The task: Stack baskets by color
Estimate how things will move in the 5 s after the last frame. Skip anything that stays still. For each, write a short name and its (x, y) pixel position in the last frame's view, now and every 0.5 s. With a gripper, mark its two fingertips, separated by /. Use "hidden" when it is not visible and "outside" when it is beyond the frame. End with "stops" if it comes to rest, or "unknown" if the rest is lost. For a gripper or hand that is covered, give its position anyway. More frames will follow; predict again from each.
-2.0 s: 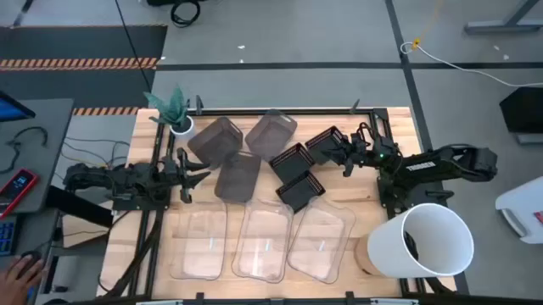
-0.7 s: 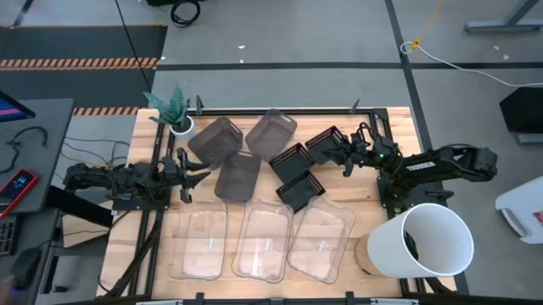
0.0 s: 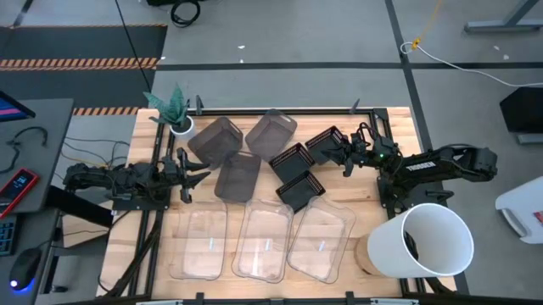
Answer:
robot's right gripper: (321, 150)/(321, 150) (321, 150)/(321, 150) (321, 150)/(321, 150) (321, 150)/(321, 150) (321, 150)/(321, 150) (321, 149)/(321, 148) (328, 132)/(328, 131) (328, 140)/(328, 140) (305, 144)/(305, 144) (297, 152)/(297, 151) (286, 167)/(286, 166)

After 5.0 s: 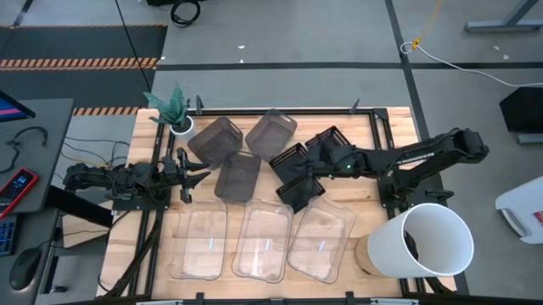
robot's right gripper: (286, 167)/(286, 166) (275, 175)/(275, 174) (273, 182)/(273, 181) (273, 193)/(273, 188) (277, 204)/(277, 197) (282, 196)/(283, 190) (278, 195)/(279, 189) (294, 197)/(295, 191) (320, 197)/(322, 190) (338, 202)/(341, 195) (331, 215)/(336, 201)

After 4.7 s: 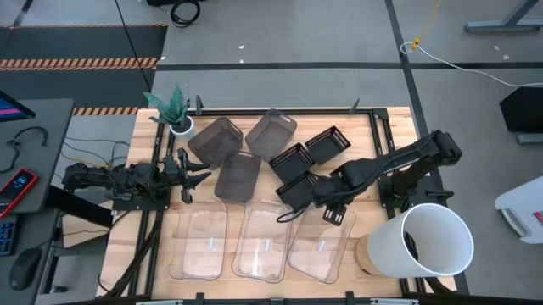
clear plastic basket: (322, 240) (322, 240) (322, 240) (322, 239) (322, 239) (320, 236) (317, 232) (313, 228) (307, 223) (297, 221) (285, 225)
robot's right gripper: (335, 208)/(339, 199) (330, 210)/(337, 195) (334, 210)/(340, 199) (334, 210)/(337, 203) (333, 207)/(334, 205) (336, 208)/(336, 207) (336, 198)/(336, 198) (325, 189)/(325, 189) (320, 182)/(320, 182) (308, 177)/(308, 177) (286, 185)/(286, 185)

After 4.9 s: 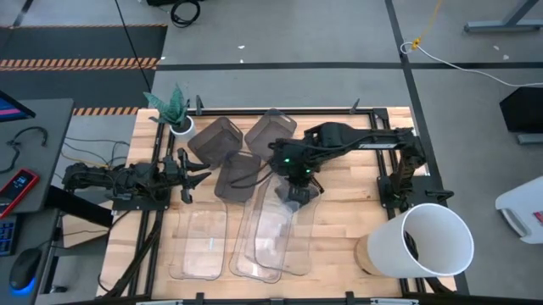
clear plastic basket: (287, 224) (280, 230) (273, 237) (268, 242) stops
robot's right gripper: (291, 186)/(291, 186) (279, 191)/(279, 191) (273, 194)/(273, 194) (274, 201)/(274, 201) (280, 206)/(280, 206) (280, 203)/(281, 200) (280, 203)/(281, 196) (280, 194)/(281, 185) (289, 188)/(291, 179) (299, 183)/(300, 174) (305, 171)/(308, 162)

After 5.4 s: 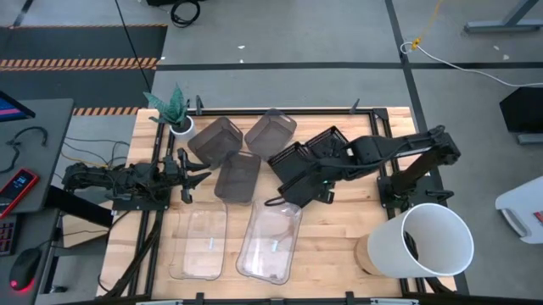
small black basket: (302, 188) (302, 188) (302, 188) (302, 188) (302, 188) (301, 189) (306, 191) (310, 186) (319, 164) (322, 155) (325, 147)
robot's right gripper: (314, 177)/(317, 168) (320, 172)/(324, 165) (321, 177)/(325, 171) (320, 184)/(325, 179) (319, 183)/(323, 178) (319, 186)/(323, 183) (324, 186)/(324, 186) (328, 176)/(328, 175) (336, 158)/(336, 158) (352, 131)/(353, 131) (345, 137)/(345, 137)

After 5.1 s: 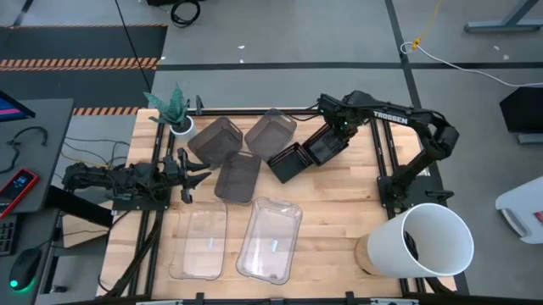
small black basket: (326, 145) (329, 155) stops
small black basket: (327, 147) (330, 157) stops
robot's right gripper: (343, 139)/(343, 139) (347, 150)/(348, 149) (351, 154)/(357, 149) (337, 142)/(345, 137) (298, 146)/(303, 140) (293, 155)/(297, 148) (294, 160)/(295, 152) (293, 162)/(294, 154) (292, 163)/(292, 155) (293, 163)/(294, 155) (303, 186)/(300, 177)

